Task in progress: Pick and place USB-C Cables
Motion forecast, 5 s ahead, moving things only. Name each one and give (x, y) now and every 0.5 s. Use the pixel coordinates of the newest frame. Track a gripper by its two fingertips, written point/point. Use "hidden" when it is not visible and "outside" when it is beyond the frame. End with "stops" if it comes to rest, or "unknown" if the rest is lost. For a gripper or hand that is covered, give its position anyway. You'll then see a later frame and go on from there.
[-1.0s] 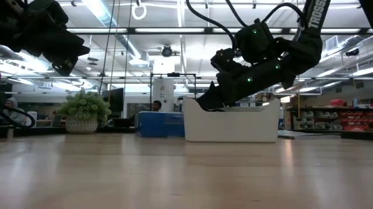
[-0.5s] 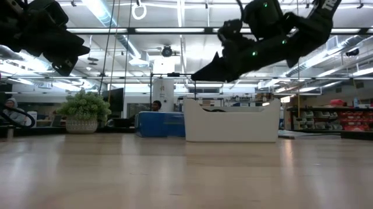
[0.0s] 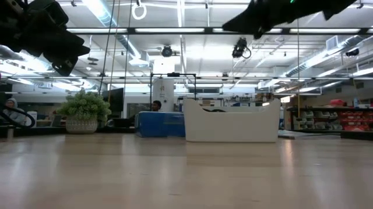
robot's right gripper: (221, 29)/(221, 29) (247, 10)/(247, 10) outside (275, 21)/(275, 21) (282, 24)/(282, 24) (288, 18)/(288, 18) (289, 24)/(289, 24) (286, 40)/(286, 40) stops

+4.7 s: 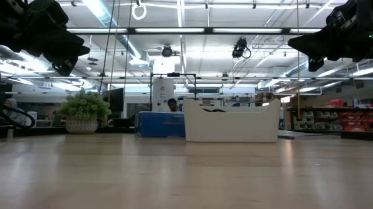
robot's left gripper: (89, 51)/(84, 43) (89, 54)/(84, 46) (85, 75)/(80, 68) (87, 69)/(82, 62) (85, 37)/(78, 28) stops

